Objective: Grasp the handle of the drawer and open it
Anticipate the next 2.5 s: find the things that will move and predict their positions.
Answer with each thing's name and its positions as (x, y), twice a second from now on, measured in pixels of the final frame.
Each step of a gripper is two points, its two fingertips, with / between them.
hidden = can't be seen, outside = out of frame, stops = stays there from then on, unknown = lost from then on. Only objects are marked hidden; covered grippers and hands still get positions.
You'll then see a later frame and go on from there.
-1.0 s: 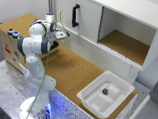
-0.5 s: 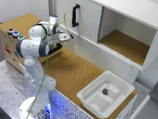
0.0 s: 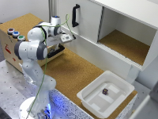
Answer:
gripper: (58, 48)/(58, 48) (59, 47)/(59, 47) (57, 43)/(57, 43) (57, 39)/(55, 40) (55, 36)/(47, 39) (49, 37)/(42, 41)

